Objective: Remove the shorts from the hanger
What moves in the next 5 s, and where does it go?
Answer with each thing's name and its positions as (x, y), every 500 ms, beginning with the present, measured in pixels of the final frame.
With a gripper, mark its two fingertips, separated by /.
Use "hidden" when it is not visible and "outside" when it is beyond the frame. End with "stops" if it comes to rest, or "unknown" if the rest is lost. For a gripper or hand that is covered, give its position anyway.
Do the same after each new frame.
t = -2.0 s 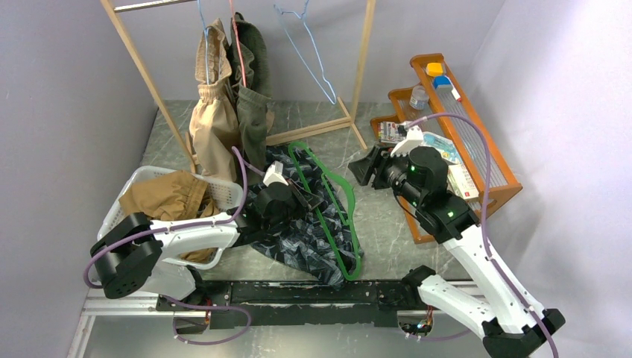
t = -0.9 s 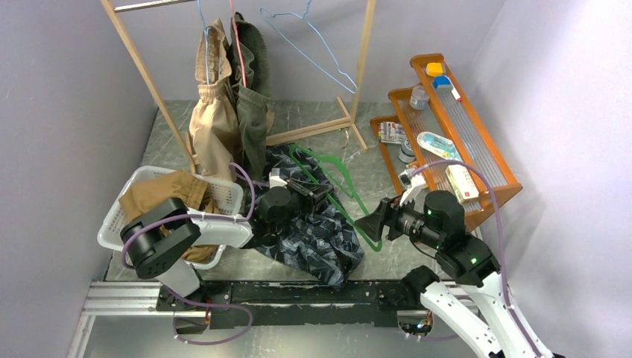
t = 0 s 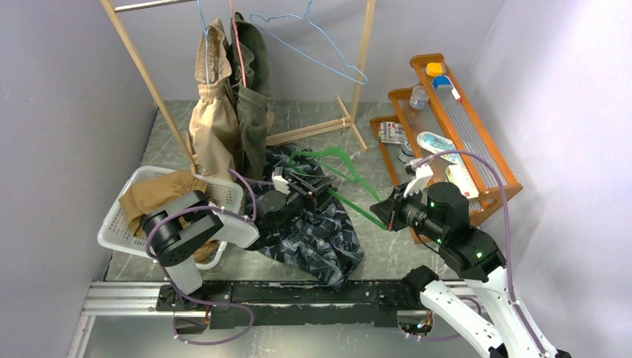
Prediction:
green plastic hanger: (339, 180) (339, 163) (339, 146) (331, 112) (313, 90) (301, 65) (297, 53) (296, 50) (291, 48) stops
robot's left gripper: (337, 188)/(336, 178) (331, 208)/(337, 194) (312, 218)/(330, 209) (274, 219)/(296, 209) (262, 222)/(287, 213) (261, 219)/(287, 212) (268, 220)/(295, 214) stops
robot's right gripper: (372, 206)/(372, 206) (371, 197)/(372, 197) (371, 170)/(372, 170) (365, 136)/(365, 136) (345, 113)/(345, 113) (327, 92)/(327, 92) (325, 81)/(326, 81) (321, 79)/(321, 79) (320, 78)/(320, 78) (312, 75)/(313, 75) (312, 71)/(312, 71)

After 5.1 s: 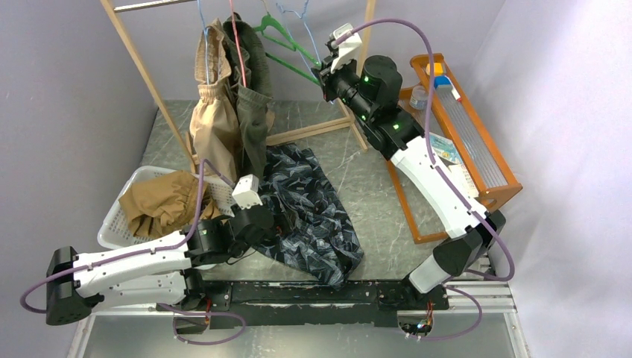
green plastic hanger: (287, 46) (288, 43) (290, 42) (294, 38) (303, 39) (311, 42) (310, 38) (319, 42) stops
light blue wire hanger: (306, 48) (306, 46) (306, 44) (305, 43) (311, 43) (318, 42) stops
robot's left gripper: (270, 219)/(296, 213) (270, 219)/(295, 213) (270, 219)/(296, 213) (270, 219)/(296, 213) (270, 219)/(296, 213) (270, 220)/(295, 213) (263, 227)/(289, 220) (266, 236)/(292, 227) (280, 241)/(301, 225) (288, 236)/(306, 216) (299, 233)/(314, 221)
robot's right gripper: (313, 68)/(313, 67) (317, 63)/(317, 63) (319, 59)/(319, 59) (328, 56)/(328, 56) (337, 69)/(337, 69) (331, 80)/(348, 77) (340, 112)/(361, 107) (335, 215)/(350, 215) (332, 242)/(333, 242) (322, 274)/(323, 274) (322, 281)/(323, 280)

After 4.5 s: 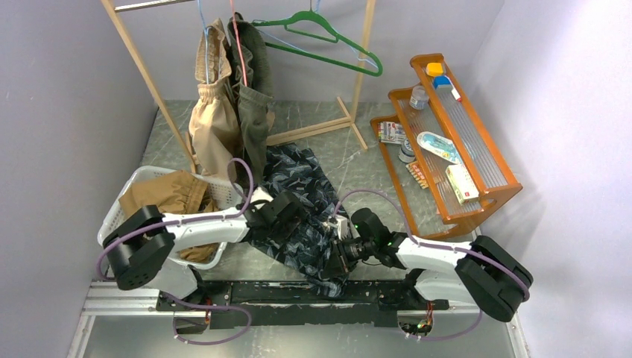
dark patterned shorts: (299, 219) (302, 220) (304, 222) (306, 223) (307, 226) (308, 231) (306, 233) (279, 231) (249, 224) (211, 186) (196, 199)
robot's left gripper: (290, 236)/(307, 215) (301, 232)/(315, 222) (303, 231)/(304, 231) (298, 238)/(302, 237) (296, 240)/(318, 232) (306, 239)/(326, 229) (312, 235)/(313, 235) (280, 238)/(281, 237) (243, 201)/(245, 200) (195, 159)/(197, 158) (163, 170)/(165, 169)
robot's right gripper: (322, 275)/(323, 274) (321, 282)/(323, 281) (322, 229)/(333, 224) (327, 212)/(342, 211) (322, 241)/(325, 241) (316, 253)/(319, 253) (316, 252)/(320, 251) (335, 214)/(347, 213) (337, 217)/(350, 218) (334, 217)/(347, 219) (330, 220)/(344, 222)

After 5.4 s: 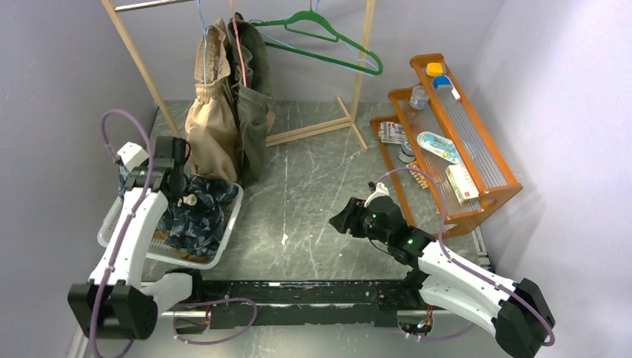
robot's left gripper: (159, 195)/(160, 194) (167, 207)/(175, 196) (140, 189)/(156, 165) (183, 218)/(194, 200) (170, 203)/(184, 180) (161, 202)/(181, 180) stops
robot's right gripper: (331, 220)/(344, 222) (331, 222)/(345, 224) (330, 218)/(346, 219) (331, 215)/(347, 216) (323, 198)/(340, 196) (290, 137)/(309, 130) (239, 85)/(263, 75) (232, 86)/(257, 76) (244, 79)/(249, 77) (253, 76)/(254, 75) (248, 74)/(250, 74)

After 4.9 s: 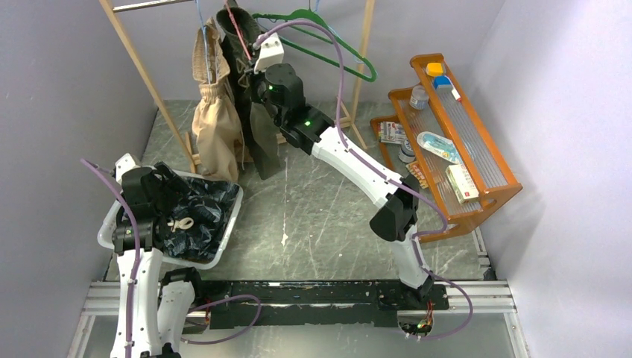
green plastic hanger: (314, 42) (312, 43) (313, 40) (328, 40) (335, 39) (316, 44) (308, 46) (311, 46) (315, 46) (305, 40) (313, 48)
olive green shorts: (251, 92) (250, 89) (250, 85) (267, 107) (294, 153) (304, 181) (308, 194) (309, 198) (312, 203) stops
pink wire hanger: (241, 39) (243, 40) (244, 41) (264, 64) (292, 116) (306, 164) (311, 185) (312, 189) (313, 194) (311, 200) (311, 204)
light blue wire hanger: (315, 42) (316, 42) (317, 41) (320, 38) (325, 35) (330, 40) (325, 44) (321, 46) (323, 46) (309, 40) (322, 49)
robot's left gripper: (159, 201)/(182, 181) (159, 201)/(182, 181) (159, 201)/(182, 181) (155, 202)/(178, 181) (157, 200)/(180, 179) (189, 183)/(210, 172) (218, 191)/(236, 187) (269, 201)/(290, 200) (283, 193)/(302, 189) (284, 197)/(285, 197) (281, 203)/(282, 203)
robot's right gripper: (250, 72)/(251, 71) (249, 73)/(250, 73) (245, 78)/(246, 78) (268, 91)/(269, 91) (317, 171)/(317, 171) (328, 215)/(329, 214) (324, 216)/(324, 216) (326, 218)/(327, 218) (327, 225)/(327, 224) (326, 232)/(326, 231) (320, 240)/(328, 237)

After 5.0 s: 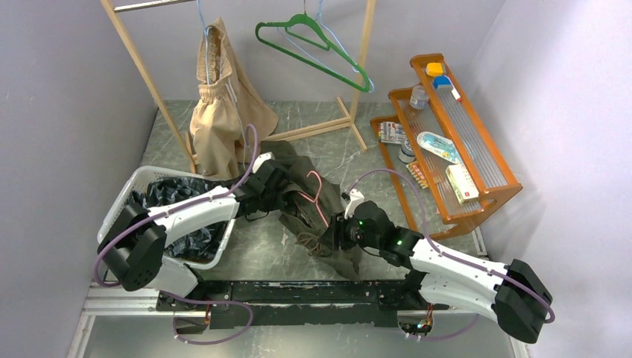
green plastic hanger: (314, 48) (302, 43) (309, 49) (307, 46) (310, 46) (305, 43) (309, 43) (303, 42) (305, 42) (300, 41) (300, 42)
pink wire hanger: (311, 205) (310, 222) (300, 229) (297, 230) (299, 230) (304, 230) (308, 235) (307, 239) (303, 240) (301, 234) (300, 228)
light blue wire hanger: (324, 49) (313, 43) (320, 49) (317, 47) (319, 47) (314, 44) (318, 44) (311, 41) stops
robot's left gripper: (281, 204)/(281, 204) (279, 205)/(280, 204) (281, 204)/(282, 204) (283, 204)/(284, 203) (283, 202)/(284, 202) (272, 202)/(273, 202) (271, 194)/(272, 194) (267, 191)/(268, 191) (266, 189)/(267, 189) (284, 188)/(285, 188) (278, 172)/(279, 172)
robot's right gripper: (318, 239)/(329, 236) (310, 224)/(327, 218) (306, 231)/(316, 227) (306, 233)/(314, 229) (296, 246)/(306, 237) (307, 235)/(307, 234) (308, 247)/(308, 247) (312, 250)/(312, 250) (310, 262)/(310, 261) (308, 260)/(308, 259) (307, 268)/(307, 267)

